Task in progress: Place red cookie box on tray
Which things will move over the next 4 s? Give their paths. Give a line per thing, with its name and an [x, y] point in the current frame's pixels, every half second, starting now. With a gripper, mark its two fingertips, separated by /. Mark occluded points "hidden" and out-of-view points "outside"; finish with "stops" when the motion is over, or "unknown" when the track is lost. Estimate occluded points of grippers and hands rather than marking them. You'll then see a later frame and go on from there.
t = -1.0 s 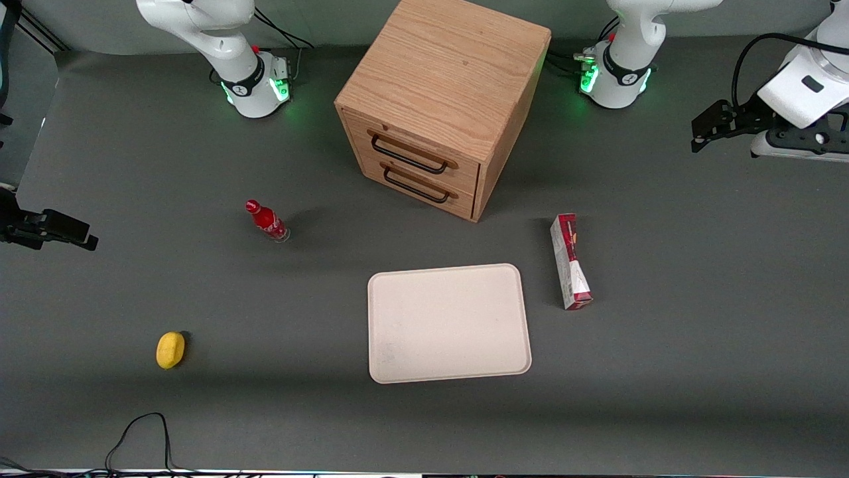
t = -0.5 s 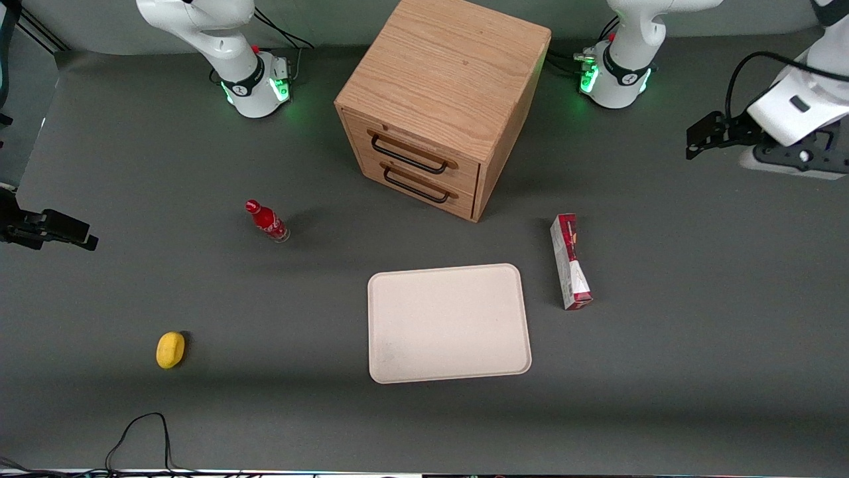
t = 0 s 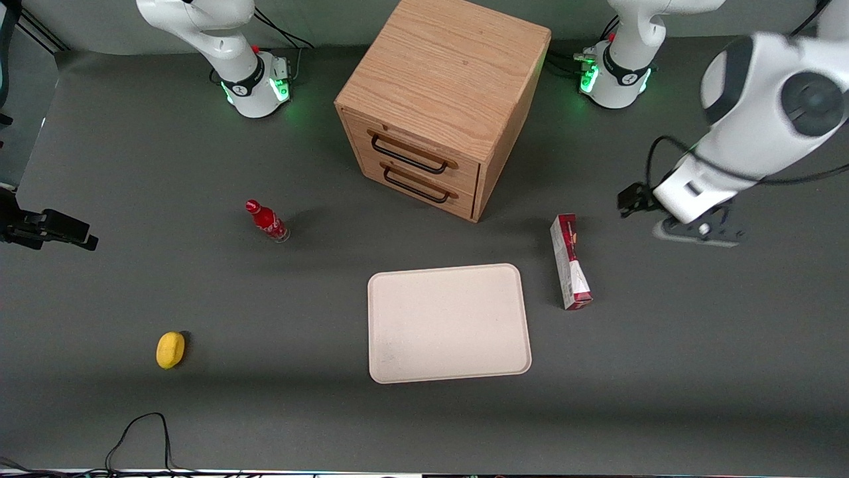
red cookie box: [570, 262] [571, 262] [575, 265] [580, 269] [585, 272] [548, 287] [512, 302] [498, 312] [496, 320]
right gripper: [665, 235]/[704, 240] [607, 272]/[643, 275] [600, 279]/[632, 281] [593, 286]/[620, 286] [586, 292]/[609, 292] [547, 309]/[568, 308] [507, 326]/[527, 324] [523, 335]/[549, 330] [568, 339]/[602, 331]

